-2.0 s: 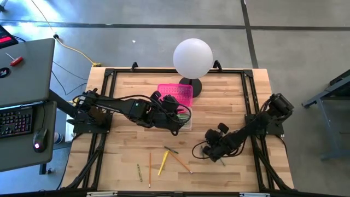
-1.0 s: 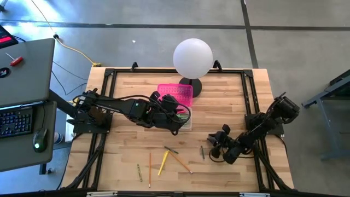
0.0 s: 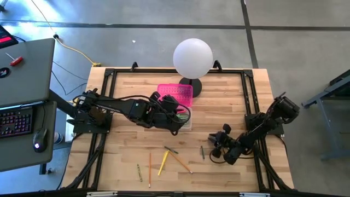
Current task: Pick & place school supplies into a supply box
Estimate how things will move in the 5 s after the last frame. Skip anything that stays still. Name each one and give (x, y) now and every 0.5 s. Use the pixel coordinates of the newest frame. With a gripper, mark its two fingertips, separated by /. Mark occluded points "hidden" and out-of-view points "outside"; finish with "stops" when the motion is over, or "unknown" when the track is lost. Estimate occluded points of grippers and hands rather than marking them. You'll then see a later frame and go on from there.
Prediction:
robot's right gripper: (210, 137)/(211, 135) (208, 134)/(208, 134) (184, 127)/(184, 127) (165, 116)/(165, 116) (156, 118)/(156, 118) (159, 117)/(159, 116) (169, 126)/(170, 122) (196, 142)/(198, 139) (198, 152)/(199, 149) (198, 149)/(200, 146) (200, 147)/(203, 144)

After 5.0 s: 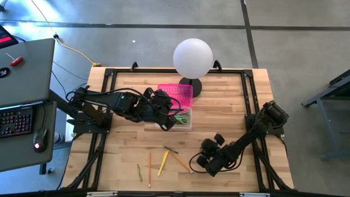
dark green crayon: hidden hidden hidden hidden hidden (203, 143) (202, 143) (199, 140) (189, 129) hidden hidden
robot's right gripper: (200, 147)/(203, 144) (201, 146)/(204, 144) (202, 144)/(202, 143) (198, 139)/(198, 138) (198, 141)/(200, 139) (202, 145)/(203, 142) (202, 144)/(203, 142) (199, 141)/(199, 141) (186, 125)/(186, 124) (173, 121)/(173, 120) (172, 116)/(172, 113)

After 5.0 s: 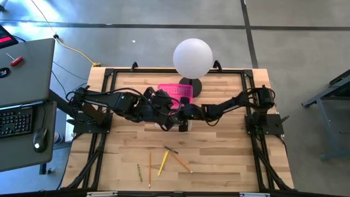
dark gray crayon: (171, 150) (171, 150) (171, 150) (171, 150) (171, 149) (171, 148) (172, 146) (173, 143) (173, 140) (174, 125) hidden
orange pencil: (180, 162) (180, 162) (180, 162) (180, 162) (180, 162) (180, 162) (180, 162) (178, 160) (179, 159) (188, 155) (190, 154)
robot's left gripper: (172, 103)/(174, 104) (168, 104)/(169, 106) (168, 105)/(170, 107) (168, 106)/(170, 108) stops
robot's right gripper: (172, 116)/(172, 113) (177, 142)/(177, 140) (180, 153)/(180, 151) (177, 155)/(178, 152) (175, 152)/(176, 149) (175, 149)/(176, 146) (174, 150)/(175, 147) (174, 146)/(175, 143) (175, 143)/(175, 143) (175, 131)/(175, 130) (174, 116)/(174, 115)

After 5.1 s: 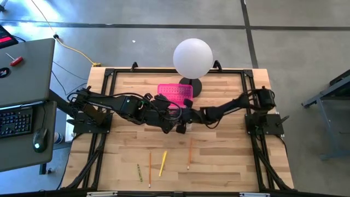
orange pencil: (190, 154) (190, 154) (190, 154) (190, 154) (190, 154) (189, 151) (181, 136) (174, 121) (174, 117) (175, 113) (175, 112)
robot's left gripper: (168, 109)/(170, 110) (168, 110)/(170, 111) (170, 113)/(171, 115) (171, 113)/(173, 114) (172, 113)/(173, 114) (172, 113)/(173, 114) (172, 113)/(173, 114) (172, 113)/(173, 114) (173, 113)/(174, 115) (164, 141)/(165, 142) (150, 171)/(152, 172)
robot's right gripper: (173, 116)/(174, 114) (182, 151)/(180, 149) (190, 156)/(188, 154) (193, 157)/(191, 156) (190, 156)/(188, 155) (193, 157)/(191, 156) (187, 156)/(187, 156) (174, 121)/(174, 121) (175, 114)/(175, 113) (174, 115)/(174, 112) (180, 113)/(180, 110)

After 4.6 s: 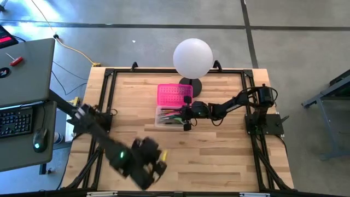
robot's left gripper: (161, 150)/(163, 151) (148, 172)/(150, 173) (147, 173)/(149, 173) (148, 173)/(149, 174) (148, 173)/(149, 174) stops
robot's right gripper: (174, 115)/(174, 112) (182, 113)/(182, 110) (185, 113)/(186, 110) (190, 113)/(191, 110) (194, 109)/(195, 107) (191, 110)/(193, 108) (191, 112)/(192, 109) (190, 113)/(191, 110) (190, 115)/(191, 112) (186, 115)/(186, 112) (186, 115)/(187, 112)

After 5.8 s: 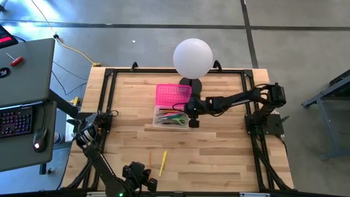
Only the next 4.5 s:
robot's left gripper: (150, 170)/(151, 171) (150, 169)/(151, 169) (150, 168)/(151, 169) (149, 168)/(151, 169) (149, 168)/(151, 169) (150, 170)/(152, 171) (151, 173)/(153, 174) (151, 173)/(153, 174) (145, 162)/(147, 163) (144, 162)/(146, 163)
robot's right gripper: (185, 113)/(186, 111) (186, 112)/(186, 109) (184, 112)/(184, 111) (182, 113)/(182, 113) (182, 115)/(182, 113) (181, 124)/(180, 121) (178, 161)/(176, 158) (168, 167)/(165, 164) (164, 169)/(160, 167) (165, 163)/(162, 162)

